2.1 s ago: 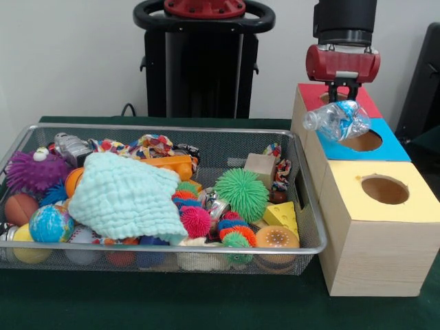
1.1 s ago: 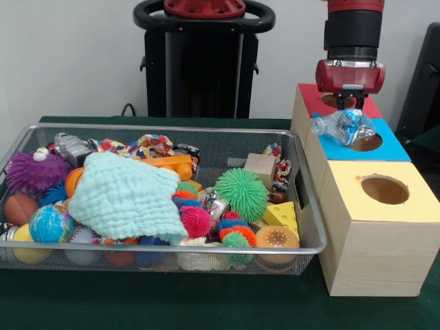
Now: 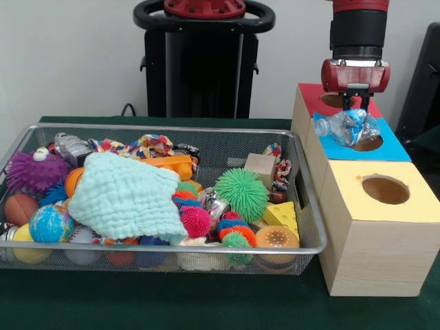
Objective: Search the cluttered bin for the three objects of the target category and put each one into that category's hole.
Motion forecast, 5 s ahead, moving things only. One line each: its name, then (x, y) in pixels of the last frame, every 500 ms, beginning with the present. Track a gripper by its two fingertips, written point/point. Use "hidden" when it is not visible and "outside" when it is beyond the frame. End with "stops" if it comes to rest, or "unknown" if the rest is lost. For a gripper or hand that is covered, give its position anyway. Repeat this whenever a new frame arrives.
gripper: (351, 133)/(348, 133) (353, 133)/(347, 133) (363, 134)/(339, 134) (363, 134)/(340, 133) (364, 127)/(341, 126) (359, 114)/(338, 113) (345, 107)/(323, 105) (350, 93)/(327, 91) (368, 86)/(344, 84) (381, 83)/(356, 81) (384, 81)/(359, 79)

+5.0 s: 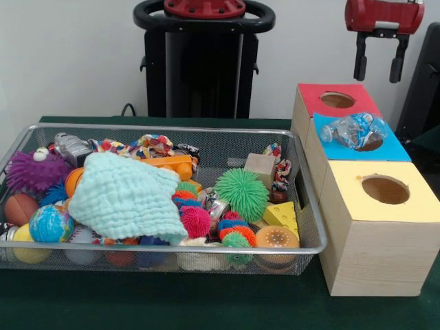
gripper: (384, 81)/(359, 79) (366, 81)/(366, 81) (367, 82)/(367, 82) (372, 88)/(372, 88) (365, 107)/(365, 107) (350, 119)/(350, 119) (347, 130)/(347, 130) (335, 139)/(335, 139) (335, 139)/(335, 139) (343, 124)/(343, 124) (352, 102)/(352, 102)

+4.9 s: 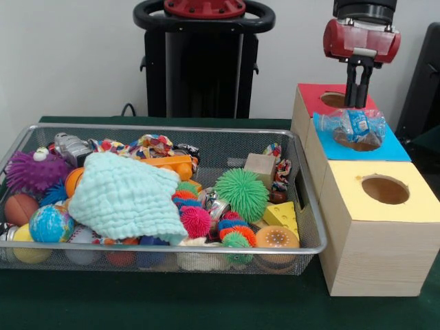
crushed clear plastic bottle: (352, 126) (352, 126) (353, 128) (353, 132) (353, 137) hidden hidden hidden hidden hidden hidden
gripper: (350, 106)/(350, 106) (355, 100)/(355, 100) (343, 111)/(343, 111) (335, 121)/(335, 121) (324, 126)/(324, 126) (326, 116)/(326, 116) (325, 96)/(325, 96) (310, 86)/(310, 86) (266, 81)/(266, 81) (219, 80)/(219, 80) (188, 94)/(188, 94)

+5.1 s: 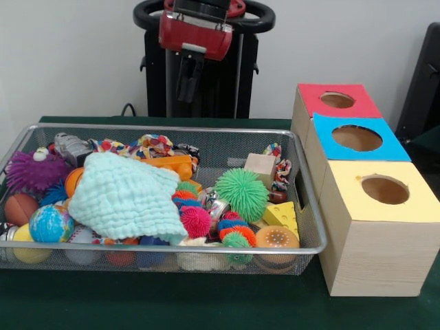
mint green cloth: (126, 199) (126, 199) (126, 199) (126, 199) (126, 199) (126, 199) (126, 199) (126, 199) (123, 200) (118, 202) (117, 202)
gripper: (182, 98)/(182, 98) (154, 115)/(154, 115) (140, 136)/(140, 136) (135, 152)/(135, 152) (122, 160)/(122, 160) (100, 164)/(100, 164) (86, 170)/(86, 170) (91, 182)/(91, 182) (87, 191)/(87, 191) (47, 181)/(47, 181) (33, 179)/(33, 179)

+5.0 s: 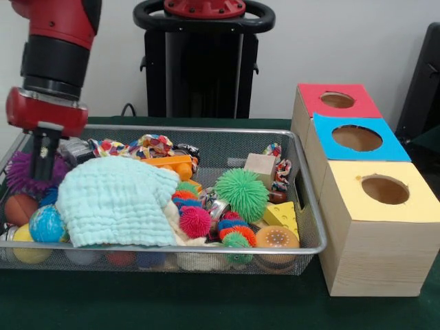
mint green cloth: (117, 202) (134, 205) (140, 206) (138, 201) (140, 195) (137, 192) (137, 192) (137, 192) (135, 194) (130, 197) (126, 198)
orange toy building block: (166, 168) (169, 168) (177, 166) (182, 166) (205, 167) (223, 170) (223, 170) (223, 163) (221, 167) stops
small orange basketball: hidden (85, 185) (89, 186) (90, 184) (94, 180) stops
pink spiky ball: (195, 222) (198, 221) (210, 218) (208, 218) (208, 220) stops
gripper: (39, 181)/(39, 181) (118, 204)/(118, 204) (118, 205)/(118, 205) (113, 191)/(113, 191) (163, 180)/(163, 180) (220, 179)/(220, 179) (231, 172)/(231, 172) (206, 173)/(206, 173) (174, 179)/(174, 179) (157, 182)/(157, 182) (142, 184)/(142, 184)

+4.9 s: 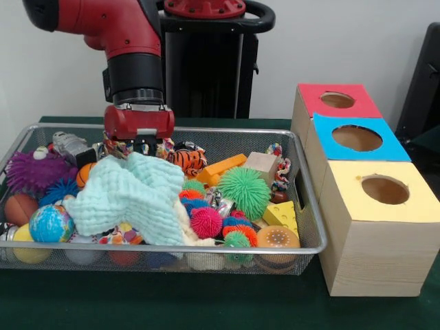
mint green cloth: (128, 197) (120, 202) (114, 207) (100, 215) (70, 233) (60, 244) (62, 246) stops
green googly-eyed puffer ball: hidden hidden (137, 197) (135, 197) (134, 197) (134, 197) (134, 197) (134, 197) (138, 197) (146, 197) (146, 195)
gripper: (151, 182)/(151, 182) (131, 186)/(131, 186) (108, 196)/(108, 196) (90, 200)/(90, 200) (39, 203)/(39, 203) outside (4, 193)/(4, 193) (27, 203)/(27, 203) (71, 208)/(71, 208) (120, 209)/(120, 209) (134, 205)/(134, 205)

